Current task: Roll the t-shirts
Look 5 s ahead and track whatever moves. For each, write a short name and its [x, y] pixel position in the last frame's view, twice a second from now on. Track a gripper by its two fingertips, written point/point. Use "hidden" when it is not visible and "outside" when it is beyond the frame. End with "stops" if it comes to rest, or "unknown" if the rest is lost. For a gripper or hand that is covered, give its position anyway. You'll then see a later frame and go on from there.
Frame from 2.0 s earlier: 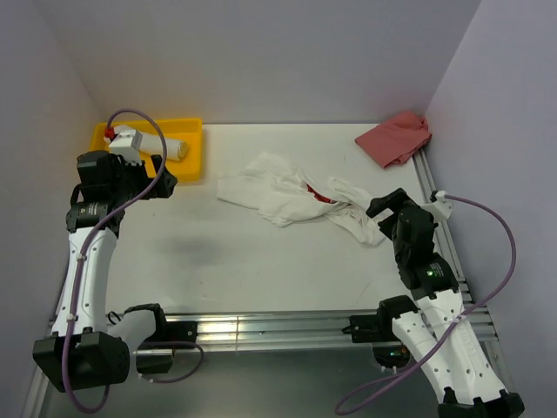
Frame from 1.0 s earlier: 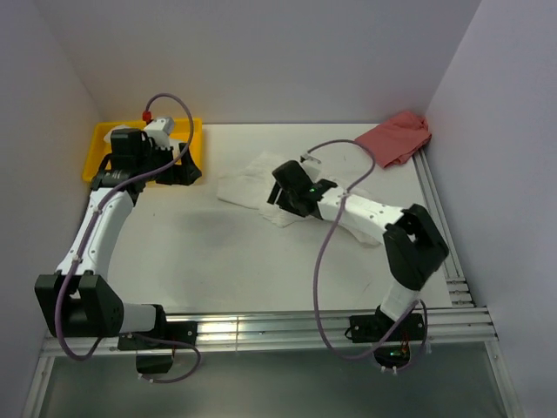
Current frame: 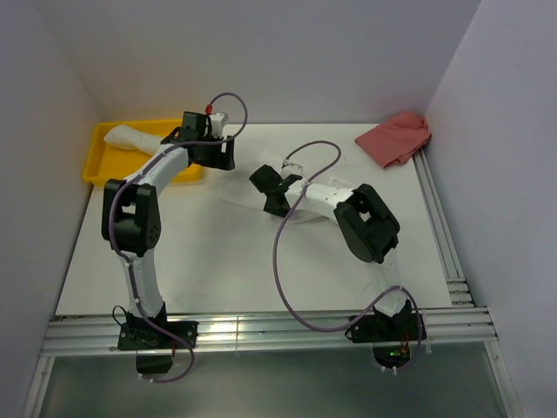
white t-shirt with red Coca-Cola print: [296, 195] [296, 195] [297, 194] [298, 193] [299, 193] [300, 194] [300, 194] [300, 194] [309, 183] [316, 172] [294, 172]
robot's left gripper: [215, 163]/[234, 166] [219, 172]/[234, 176] [226, 175]/[228, 176] [227, 175]/[227, 175] [226, 174]/[231, 175] [224, 170]/[236, 174] [229, 180]/[238, 182] [233, 180]/[233, 180] [226, 153]/[226, 153] [199, 117]/[199, 117] [165, 94]/[165, 94]
robot's right gripper: [275, 210]/[282, 212] [283, 215]/[284, 216] [292, 203]/[292, 203] [341, 202]/[341, 203] [377, 207]/[377, 208] [377, 208]/[378, 208] [376, 210]/[377, 210] [378, 210]/[378, 210] [388, 191]/[389, 192] [427, 140]/[427, 140] [460, 136]/[460, 137]

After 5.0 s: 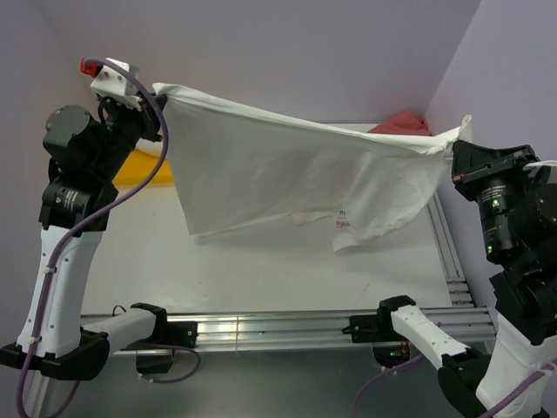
white t-shirt with red Coca-Cola print: [294, 172] [289, 172] [274, 87] [286, 142] [287, 170] [284, 191] [282, 200] stops
robot's left gripper: [164, 95]/[164, 95] [200, 82]/[200, 82] [164, 33]/[164, 33] [184, 127]/[184, 127] [187, 204]/[187, 204] [179, 238]/[179, 238] [179, 239]/[180, 240] [185, 210]/[189, 211] [185, 208]/[194, 212] [173, 200]/[189, 207] [179, 230]/[192, 236]
robot's right gripper: [459, 138]/[459, 138] [397, 71]/[398, 71] [401, 28]/[402, 29] [397, 148]/[397, 148] [385, 220]/[385, 220] [385, 239]/[385, 240] [385, 236]/[385, 236] [377, 216]/[377, 216] [369, 209]/[377, 215] [376, 209]/[390, 221] [369, 237]/[381, 248]

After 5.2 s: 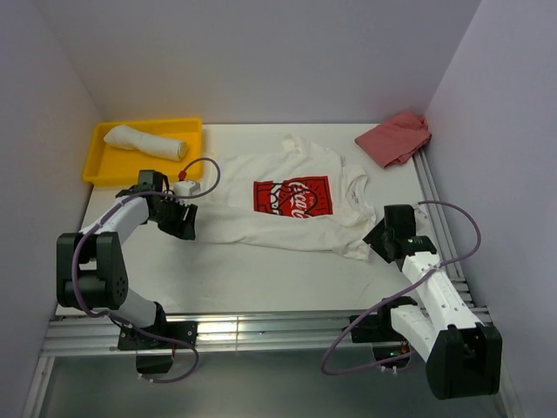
robot's left gripper: [183, 232]/[195, 237] [190, 235]/[193, 236] [191, 239]/[191, 239] [183, 239]/[183, 239] [184, 240]/[184, 240] [185, 241]/[185, 241] [185, 242]/[185, 242] [186, 243]/[186, 243] [185, 243]/[185, 243] [182, 244]/[182, 244] [177, 248]/[177, 248]
robot's right gripper: [368, 240]/[379, 250] [371, 246]/[372, 247] [383, 226]/[383, 226] [394, 231]/[397, 233] [379, 242]/[387, 251] [376, 254]/[382, 262] [374, 255]/[379, 263] [375, 257]/[375, 257] [386, 229]/[386, 229] [386, 238]/[386, 238] [384, 236]/[395, 248]

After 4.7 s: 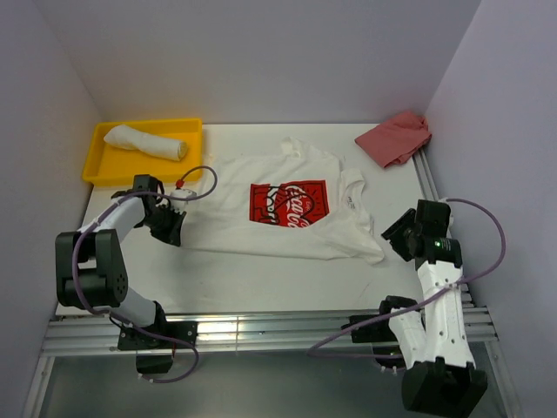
robot's left gripper: [180, 244]/[180, 244] [173, 251]/[176, 253] [165, 225]/[177, 232] [173, 225]/[184, 229] [174, 223]/[185, 227] [175, 215]/[186, 219] [183, 215]/[190, 218] [185, 216]/[186, 216] [185, 216]/[185, 216] [182, 215]/[190, 217] [190, 217]/[190, 217]
robot's right gripper: [384, 235]/[394, 246] [373, 234]/[384, 245] [350, 225]/[359, 232] [356, 228]/[366, 236] [378, 226]/[388, 236] [361, 212]/[372, 220] [335, 209]/[346, 215] [334, 209]/[339, 212] [336, 209]/[336, 209] [334, 204]/[334, 204] [333, 204]/[333, 204]

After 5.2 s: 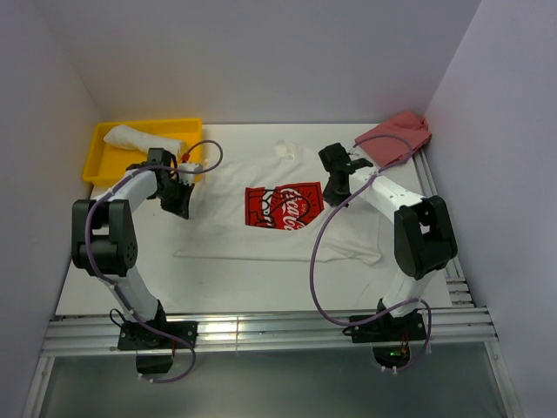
robot's left gripper: [188, 217]/[188, 217] [183, 210]/[183, 210] [182, 214]/[182, 214] [169, 211]/[183, 215] [160, 228]/[176, 235] [164, 240]/[178, 247] [165, 241]/[179, 247] [168, 241]/[179, 246] [170, 240]/[177, 242] [165, 236]/[176, 241] [167, 241]/[180, 247]
robot's right gripper: [333, 204]/[333, 204] [329, 197]/[329, 197] [320, 200]/[326, 202] [340, 205]/[356, 213] [354, 256]/[364, 268] [354, 253]/[360, 267] [364, 257]/[365, 260] [373, 238]/[373, 238] [375, 240]/[384, 249] [368, 246]/[378, 260] [362, 245]/[367, 259]

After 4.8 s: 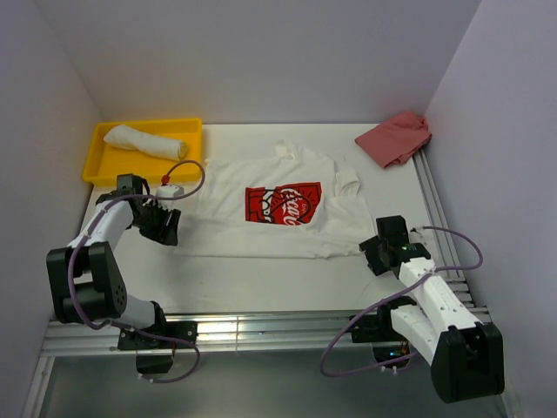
white t-shirt with red Coca-Cola print: [275, 206] [275, 206] [275, 206] [275, 207] [277, 207] [277, 210] [275, 215] [274, 222] [272, 226] stops
robot's left gripper: [165, 238]/[177, 243] [170, 247]/[182, 252] [172, 245]/[181, 249] [178, 245]/[178, 245] [179, 246]/[179, 246] [179, 251]/[179, 251] [174, 255]/[174, 255] [170, 267]/[170, 267] [156, 252]/[170, 261] [174, 190]/[187, 194] [189, 182]/[196, 184]
robot's right gripper: [362, 249]/[369, 263] [363, 245]/[367, 259] [365, 245]/[369, 259] [370, 251]/[372, 256] [380, 244]/[380, 244] [384, 250]/[384, 250] [383, 251]/[383, 251] [384, 254]/[388, 260] [381, 237]/[390, 248] [371, 186]/[379, 194] [361, 188]/[368, 194]

